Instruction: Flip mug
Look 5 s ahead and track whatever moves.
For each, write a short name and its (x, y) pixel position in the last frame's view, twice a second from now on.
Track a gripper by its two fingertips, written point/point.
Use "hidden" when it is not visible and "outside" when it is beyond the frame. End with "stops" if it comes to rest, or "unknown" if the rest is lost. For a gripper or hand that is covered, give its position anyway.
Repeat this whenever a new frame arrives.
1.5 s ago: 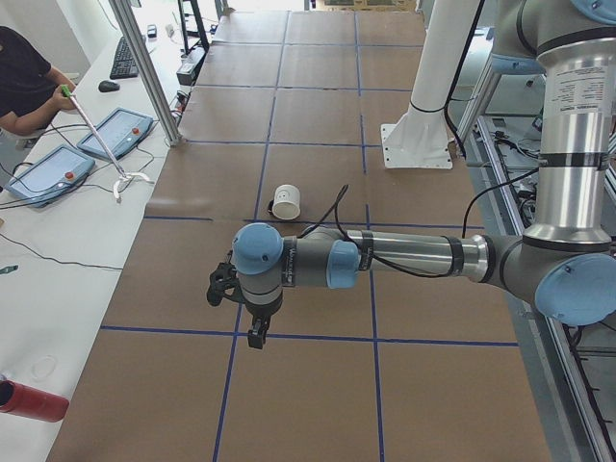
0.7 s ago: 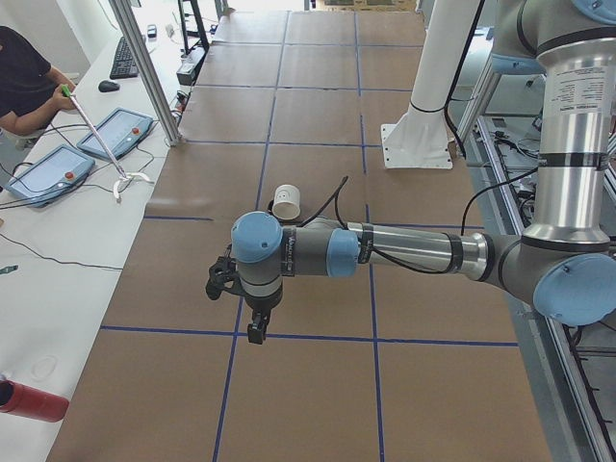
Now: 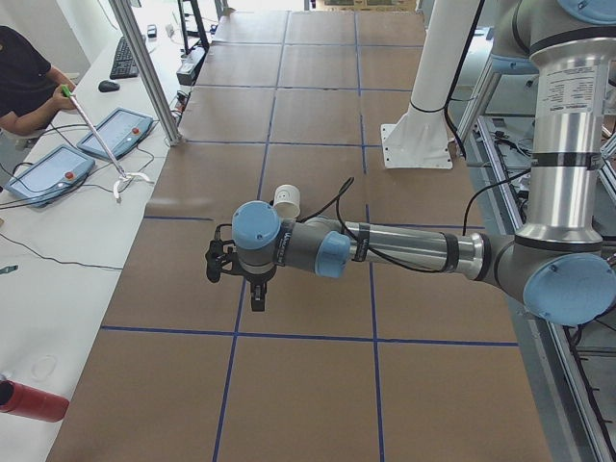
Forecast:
robot's left gripper: (259, 301)/(261, 267) (257, 267)/(255, 237) (256, 230)/(251, 202) (265, 210)/(260, 185) (272, 212)/(272, 187) (280, 213)/(282, 188) (281, 212)/(284, 187) (281, 208)/(284, 184) (285, 206)/(287, 185) (287, 205)/(289, 186) (288, 198)/(289, 190)

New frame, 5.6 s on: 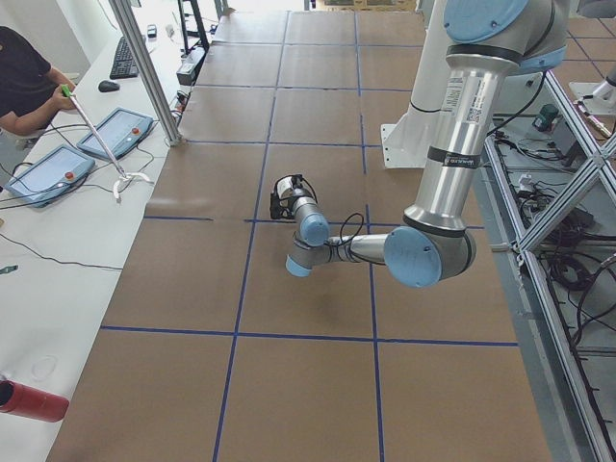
white mug with black handle: (288, 192) (284, 171) (281, 152) (286, 137) (290, 129) (293, 133) stops
robot's left gripper: (292, 182)/(292, 180) (286, 164)/(285, 163) (272, 139)/(272, 137) (275, 124)/(275, 123) (288, 124)/(288, 123) (295, 129)/(295, 128) stops

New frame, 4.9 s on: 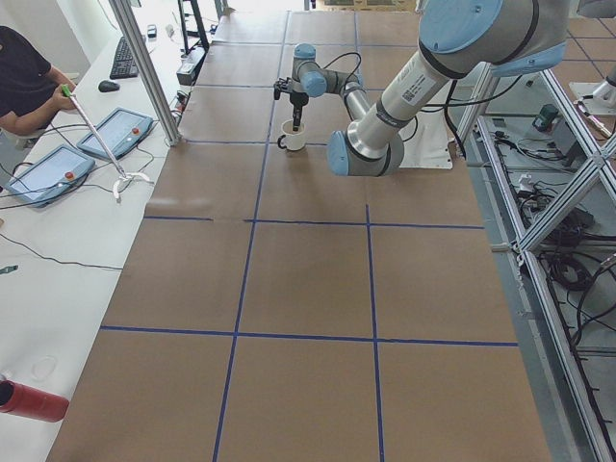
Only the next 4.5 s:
robot's left gripper: (295, 132)/(296, 128) (289, 130)/(290, 118) (274, 135)/(277, 121) (258, 162)/(266, 146) (247, 221)/(259, 200) (247, 299)/(260, 270) (278, 342)/(286, 307) (288, 338)/(293, 302) (286, 348)/(291, 310) (280, 352)/(286, 314)

